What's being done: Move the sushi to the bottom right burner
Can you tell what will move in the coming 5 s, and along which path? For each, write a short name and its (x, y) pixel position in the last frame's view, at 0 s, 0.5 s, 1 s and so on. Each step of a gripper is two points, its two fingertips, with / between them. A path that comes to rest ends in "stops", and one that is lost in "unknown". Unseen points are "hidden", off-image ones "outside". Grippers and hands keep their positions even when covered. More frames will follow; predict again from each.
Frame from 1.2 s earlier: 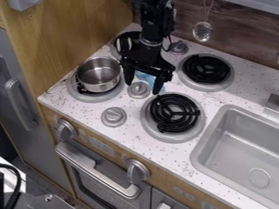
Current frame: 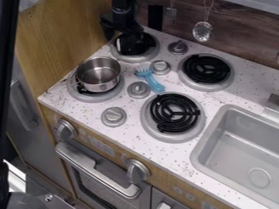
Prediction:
black and white sushi roll: (124, 44) (124, 44) (124, 44) (124, 44) hidden (126, 44) (126, 44) (126, 45) (127, 46) (128, 47) (139, 58)
black robot gripper: (109, 40)/(133, 49) (109, 45)/(133, 52) (110, 48)/(131, 55) (114, 53)/(127, 57) (113, 64)/(119, 66) (120, 50)/(141, 55) (125, 49)/(146, 53) (119, 47)/(142, 52) (117, 47)/(139, 52) (119, 51)/(137, 54) (134, 62)/(148, 65)

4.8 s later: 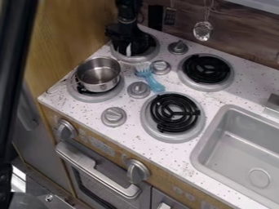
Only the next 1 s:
black and white sushi roll: (124, 48) (162, 73) (180, 99)
black robot gripper: (118, 51)/(133, 55) (157, 78)/(170, 81) (175, 104)/(189, 109)

